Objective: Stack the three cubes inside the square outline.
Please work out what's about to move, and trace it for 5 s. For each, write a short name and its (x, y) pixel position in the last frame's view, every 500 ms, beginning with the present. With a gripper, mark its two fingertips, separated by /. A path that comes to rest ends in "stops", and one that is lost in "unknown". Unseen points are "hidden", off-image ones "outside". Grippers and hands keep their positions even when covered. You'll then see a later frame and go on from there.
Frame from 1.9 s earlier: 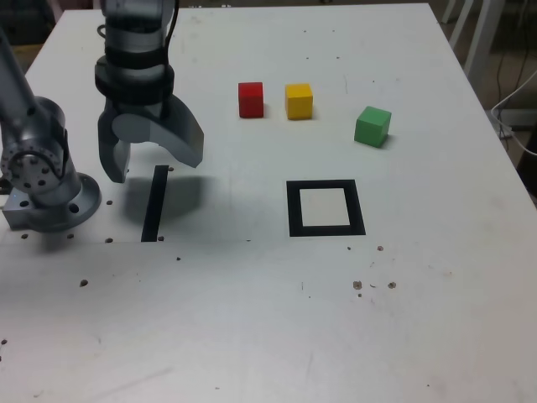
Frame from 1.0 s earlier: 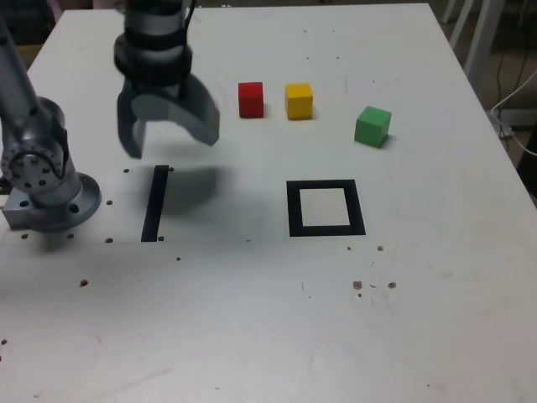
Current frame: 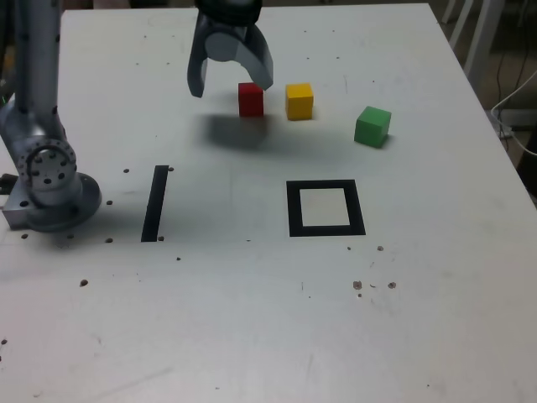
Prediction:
red cube: (251, 100) (251, 100) (251, 100) (243, 100) (234, 101) (246, 117) (258, 134) (270, 150) (297, 174) (307, 187) (314, 189)
gripper: (262, 104)/(203, 89) (269, 112)/(214, 95) (265, 115)/(214, 97) (249, 121)/(217, 108) (234, 116)/(219, 110) (237, 109)/(221, 103) (255, 136)/(236, 130) (274, 170)/(254, 165) (302, 193)/(281, 187) (311, 206)/(291, 200) (316, 209)/(296, 203)

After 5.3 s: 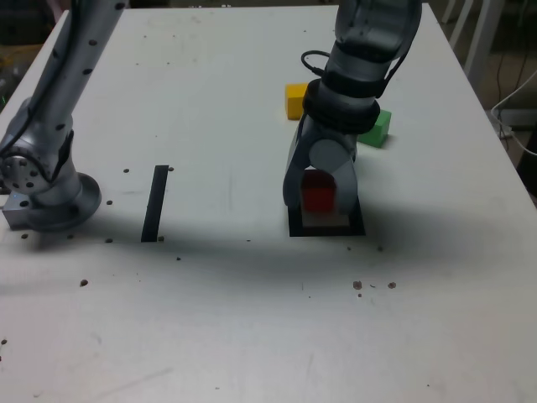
yellow cube: (299, 102) hidden (299, 102) (299, 102) (299, 102) (299, 102) (303, 103) (308, 104) (311, 118) (314, 148) (319, 162)
gripper: (360, 218)/(299, 199) (359, 215)/(292, 194) (332, 137)/(267, 125) (324, 108)/(266, 98) (321, 109)/(275, 98) (298, 111)/(279, 106) (297, 112)/(280, 107) (306, 106)/(289, 101) (316, 127)/(296, 121) (321, 161)/(300, 153) (326, 178)/(305, 170)

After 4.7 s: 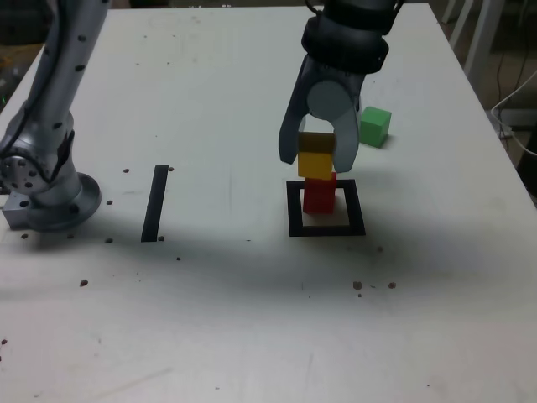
yellow cube: (316, 155) (321, 167) stops
green cube: (373, 127) (373, 127) (373, 127) (373, 127) (373, 127) (373, 127) (373, 127) (373, 127) (373, 127) (362, 127) (348, 116)
gripper: (323, 167)/(301, 160) (326, 179)/(305, 172) (327, 181)/(307, 174) (370, 195)/(301, 169) (373, 153)/(303, 132) (386, 123)/(318, 102) (400, 125)/(339, 102) (405, 146)/(352, 126) (375, 144)/(353, 135) (367, 145)/(351, 138) (370, 122)/(353, 116)

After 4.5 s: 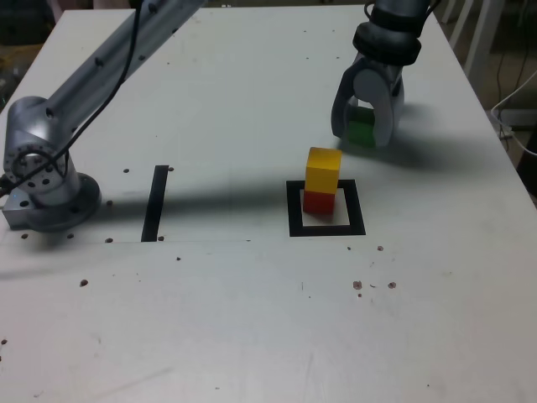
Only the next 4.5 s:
green cube: (362, 127) (348, 116) (333, 105) (326, 110) (325, 124) (323, 139) (324, 144) stops
gripper: (367, 145)/(351, 138) (370, 122)/(353, 116) (350, 109)/(331, 103) (327, 141)/(306, 135) (330, 155)/(308, 149) (330, 161)/(308, 155) (371, 178)/(306, 158) (373, 167)/(296, 144) (303, 120)/(223, 102) (219, 149)/(143, 127)

